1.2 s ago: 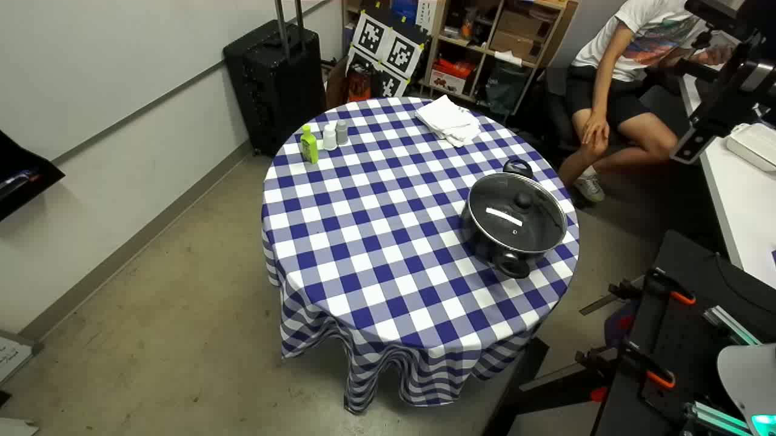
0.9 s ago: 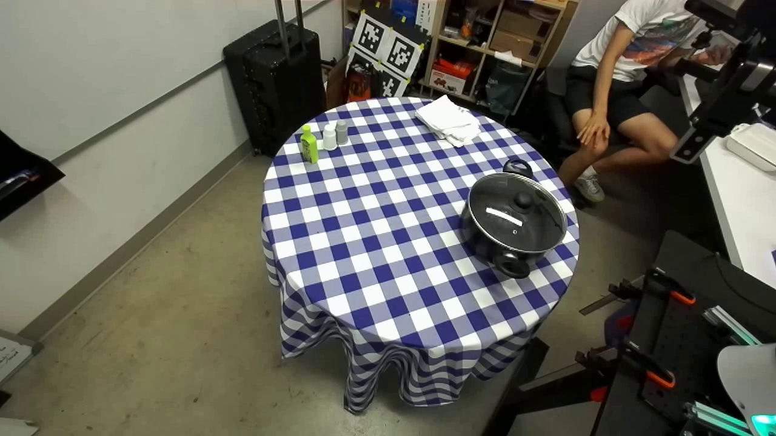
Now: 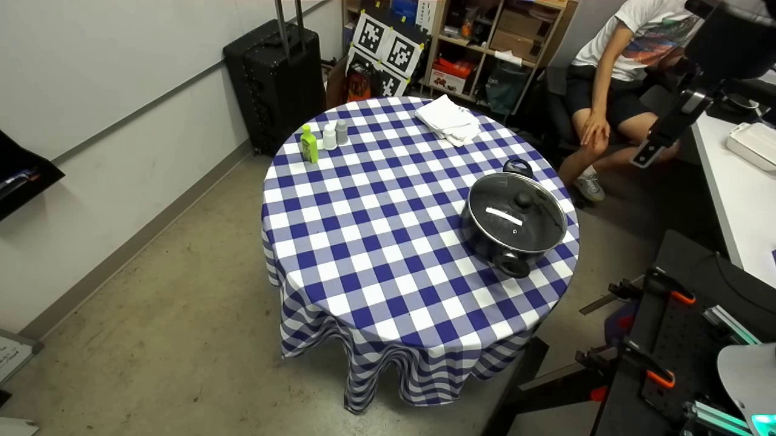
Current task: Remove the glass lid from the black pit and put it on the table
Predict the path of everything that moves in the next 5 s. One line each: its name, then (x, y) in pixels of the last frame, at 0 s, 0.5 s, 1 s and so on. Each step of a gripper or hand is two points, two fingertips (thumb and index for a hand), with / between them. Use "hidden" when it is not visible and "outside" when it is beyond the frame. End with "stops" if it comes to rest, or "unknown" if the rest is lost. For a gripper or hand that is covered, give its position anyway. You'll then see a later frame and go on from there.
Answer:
glass lid with black knob: (517, 212) (517, 212) (517, 212) (517, 212) (517, 212) (517, 212) (517, 212) (519, 210) (513, 204) (505, 198) (454, 201)
human hand on the left: (582, 139)/(588, 148) (582, 137)/(588, 147) outside outside outside outside outside outside outside (688, 42)/(695, 47) (696, 32)/(703, 34)
gripper: (654, 133)/(636, 161) (590, 160)/(571, 180) (550, 182)/(531, 198) (537, 179)/(518, 193) (529, 192)/(512, 207) (533, 197)/(516, 211) (530, 200)/(520, 208) (533, 200)/(524, 208) (548, 186)/(539, 197) (515, 172)/(510, 190) (465, 175)/(458, 193)

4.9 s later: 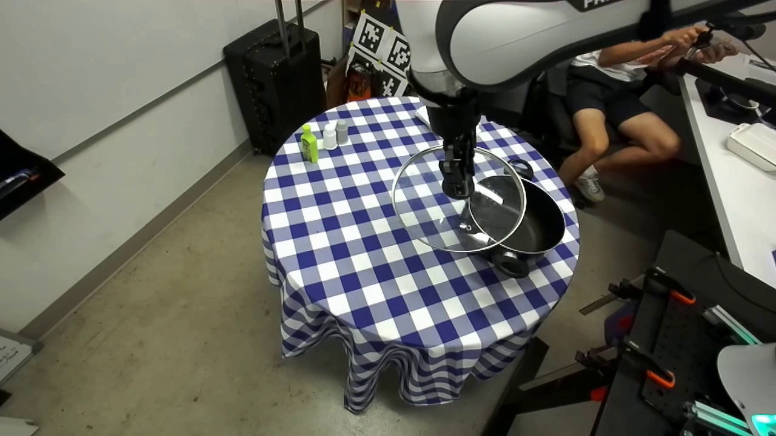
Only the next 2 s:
glass lid with black knob: (458, 199) (428, 213) (407, 234) (404, 244) (401, 254)
gripper: (469, 174)/(463, 192) (439, 191)/(430, 205) (419, 214)/(411, 227) (417, 239)/(410, 251) (412, 240)/(404, 252)

